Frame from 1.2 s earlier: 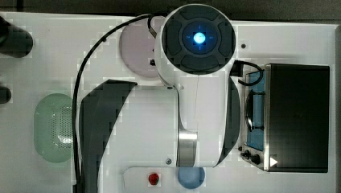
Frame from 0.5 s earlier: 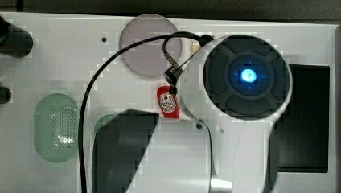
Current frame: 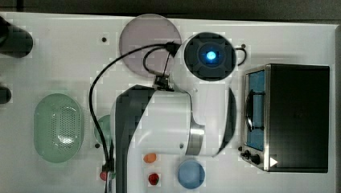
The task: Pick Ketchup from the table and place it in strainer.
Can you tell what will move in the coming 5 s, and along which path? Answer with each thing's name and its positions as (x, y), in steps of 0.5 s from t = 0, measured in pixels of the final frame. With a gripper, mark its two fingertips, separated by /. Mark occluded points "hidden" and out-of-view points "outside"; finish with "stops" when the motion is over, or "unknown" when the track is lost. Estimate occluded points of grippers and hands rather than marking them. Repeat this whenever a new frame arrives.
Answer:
red ketchup bottle: hidden (170, 109) (170, 109) hidden hidden hidden hidden (120, 123) (70, 128) (58, 133) hidden
gripper: (196, 96)/(166, 88) (186, 95)/(160, 100) (184, 98)/(161, 104) (181, 106)/(160, 112) (176, 106)/(160, 111) (177, 107)/(162, 112) (178, 109)/(159, 115) (125, 108)/(103, 113) (73, 127)/(52, 128) (60, 133)/(39, 131) (69, 131)/(44, 126)

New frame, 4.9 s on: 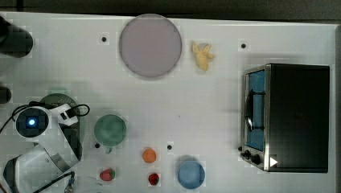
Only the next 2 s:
gripper: (68, 134)/(43, 129) (74, 114)/(45, 104) (108, 120)/(79, 95) (182, 127)/(159, 93) (196, 125)/(175, 93)

